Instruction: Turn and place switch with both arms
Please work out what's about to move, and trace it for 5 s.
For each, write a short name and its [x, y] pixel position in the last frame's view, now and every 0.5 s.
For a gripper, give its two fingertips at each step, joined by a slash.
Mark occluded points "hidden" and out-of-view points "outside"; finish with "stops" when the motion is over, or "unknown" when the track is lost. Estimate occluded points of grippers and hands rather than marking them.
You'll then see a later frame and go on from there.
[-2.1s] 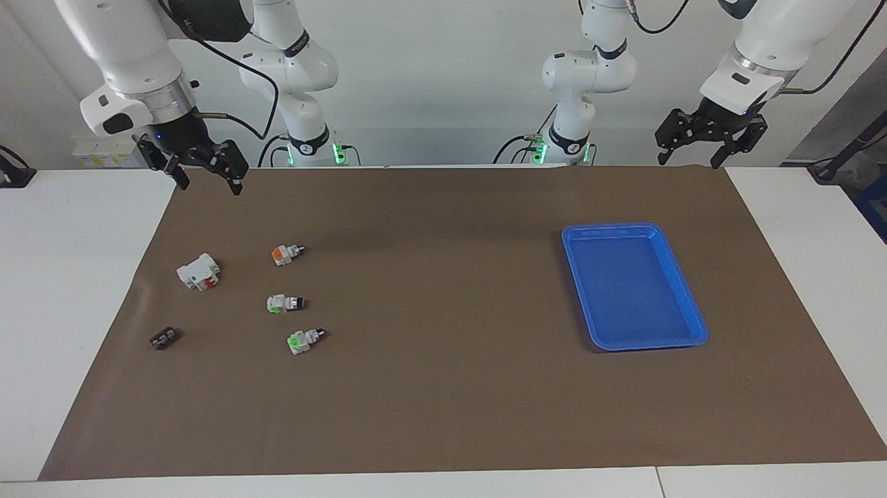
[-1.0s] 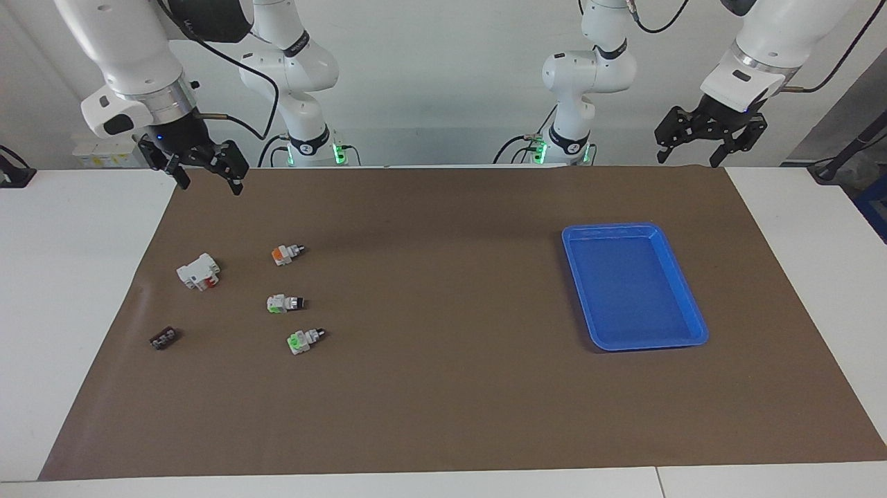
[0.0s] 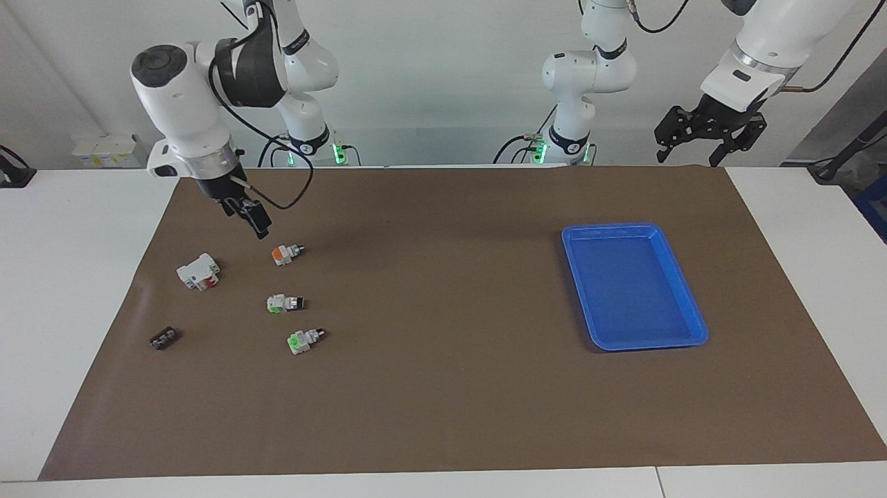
orange and white switch: [287, 255] [287, 255] [287, 254] [287, 253] [287, 252] [299, 242] [356, 218] [412, 192] [462, 160] [507, 140] [530, 140]
robot's left gripper: [664, 159]/[712, 162] [663, 159]/[712, 162] [663, 159]/[711, 162] [667, 159]/[715, 162] [667, 159]/[715, 162] [667, 159]/[715, 162] [667, 159]/[715, 162] [667, 159]/[715, 162] [659, 157]/[707, 161] [621, 140]/[660, 156] [615, 106]/[650, 127]
robot's right gripper: [249, 221]/[274, 245] [257, 232]/[274, 258] [277, 240]/[289, 266] [274, 237]/[287, 261] [280, 239]/[291, 260] [293, 242]/[300, 252] [350, 216]/[356, 228] [430, 181]/[434, 196] [485, 146]/[489, 162] [519, 135]/[521, 151] [537, 139]/[539, 154]

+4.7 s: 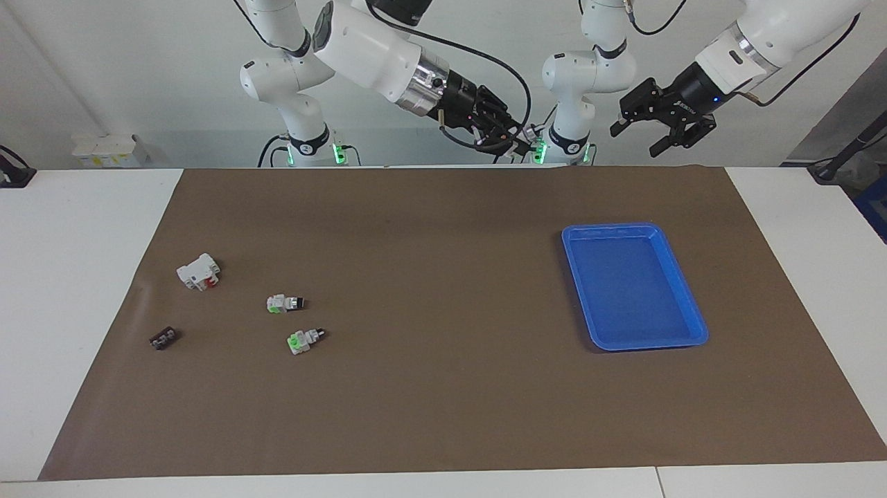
robot's left gripper: [614, 129]/[650, 149] [611, 103]/[648, 126] [586, 130]/[617, 148] [566, 114]/[586, 139] [572, 112]/[587, 137] [572, 125]/[583, 141] [552, 123]/[562, 139] [544, 124]/[554, 140] [547, 132]/[550, 136] stops

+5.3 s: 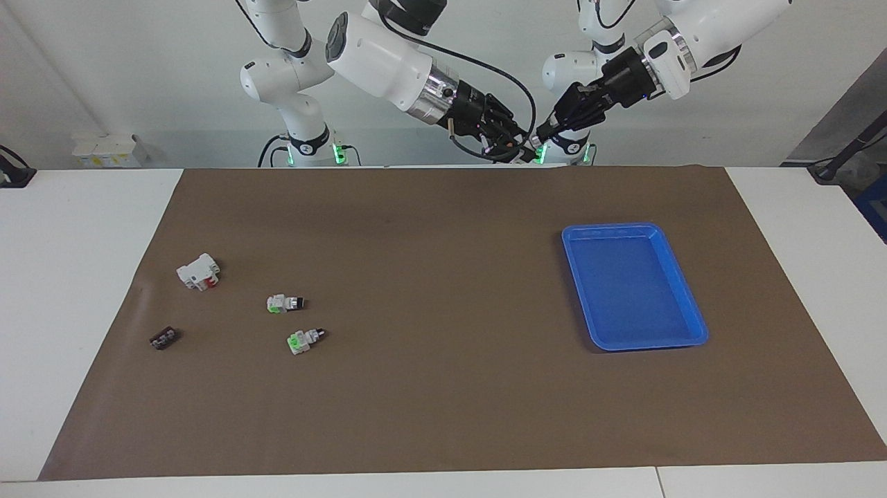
orange and white switch: [528, 145] [524, 147] [521, 148] [521, 148] [521, 148] [518, 148] [505, 151] [519, 165] [548, 186] [569, 201] [590, 219]
robot's left gripper: [542, 134]/[544, 136] [537, 136]/[538, 136] [534, 138]/[534, 136] [535, 139]/[534, 136] [535, 139]/[534, 136] [533, 138]/[532, 135] [525, 136]/[524, 133] [536, 156]/[535, 152] [566, 178]/[566, 175] [585, 191]/[586, 190] [603, 220]/[605, 219]
robot's right gripper: [531, 143]/[534, 158] [526, 144]/[529, 159] [524, 146]/[527, 161] [524, 146]/[527, 161] [524, 145]/[527, 161] [525, 143]/[528, 159] [509, 117]/[521, 148] [473, 110]/[487, 140] [410, 123]/[429, 141] [273, 171]/[317, 176] [238, 176]/[285, 181]

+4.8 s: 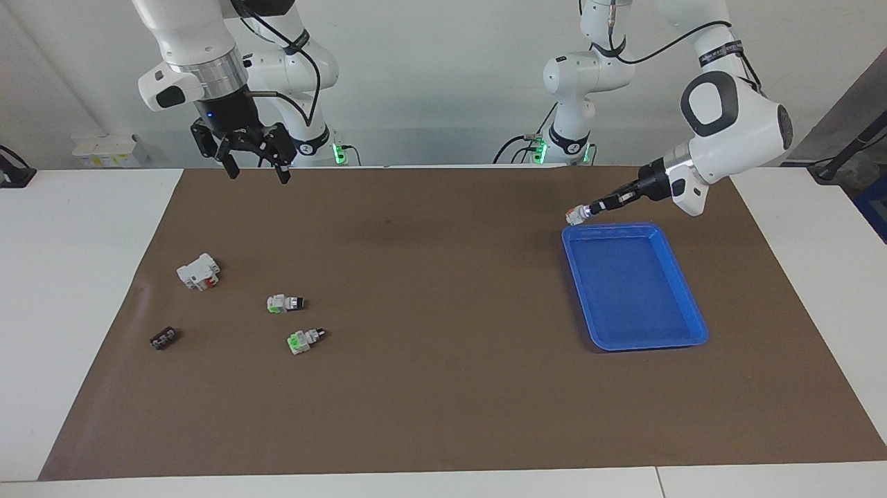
orange and white switch: [581, 213] [600, 229] [608, 260] [604, 266] [602, 273] stops
robot's left gripper: [592, 207]/[594, 205] [617, 227]/[620, 226] [620, 259]/[624, 259] [615, 267]/[619, 268] [595, 259]/[612, 264] [604, 271]/[640, 281] [622, 248]/[665, 259] [666, 195]/[716, 203] [677, 166]/[730, 173] [678, 159]/[730, 166] [668, 154]/[719, 160]
robot's right gripper: [238, 176]/[285, 181] [233, 176]/[281, 181] [227, 177]/[275, 183] [199, 181]/[244, 190] [198, 179]/[244, 187] [198, 176]/[244, 184] stops

